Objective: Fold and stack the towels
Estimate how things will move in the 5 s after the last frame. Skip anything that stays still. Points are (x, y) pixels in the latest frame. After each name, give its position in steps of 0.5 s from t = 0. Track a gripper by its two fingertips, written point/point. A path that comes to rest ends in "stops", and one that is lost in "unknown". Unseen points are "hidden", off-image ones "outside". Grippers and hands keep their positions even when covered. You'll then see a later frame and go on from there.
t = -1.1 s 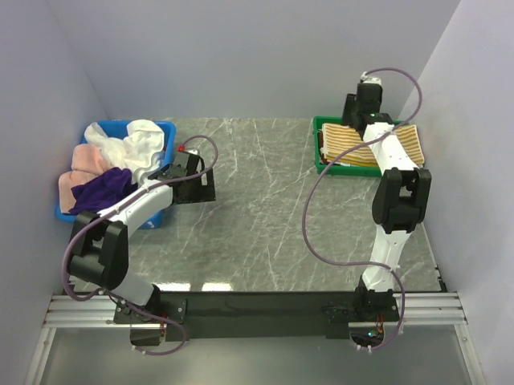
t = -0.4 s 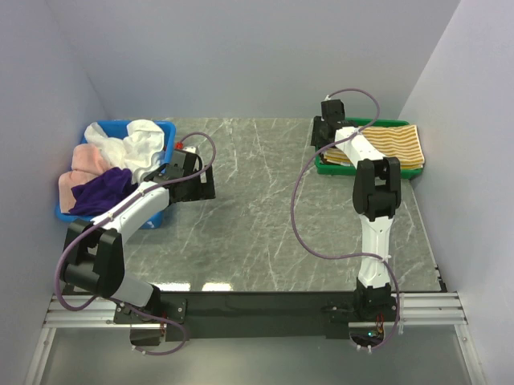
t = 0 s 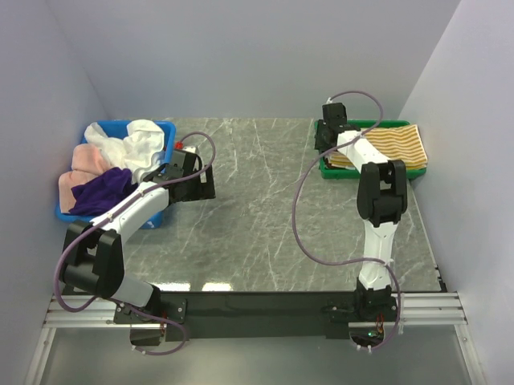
robot's left gripper: (187, 197)/(213, 195) (187, 197)/(213, 195) (187, 197)/(213, 195) (187, 198)/(213, 195) (188, 198)/(213, 195) (188, 198)/(213, 195) (188, 198)/(213, 195) (188, 198)/(214, 195) (178, 182)/(205, 178) (128, 188)/(156, 175) (114, 204)/(139, 186)
robot's right gripper: (320, 147)/(328, 148) (329, 139)/(338, 139) (327, 152)/(334, 152) (326, 153)/(335, 152) (330, 152)/(334, 152) (325, 154)/(333, 154) (326, 155)/(326, 155) (318, 155)/(326, 155) (339, 124)/(356, 127) (373, 186)/(398, 197) (373, 199)/(399, 208)

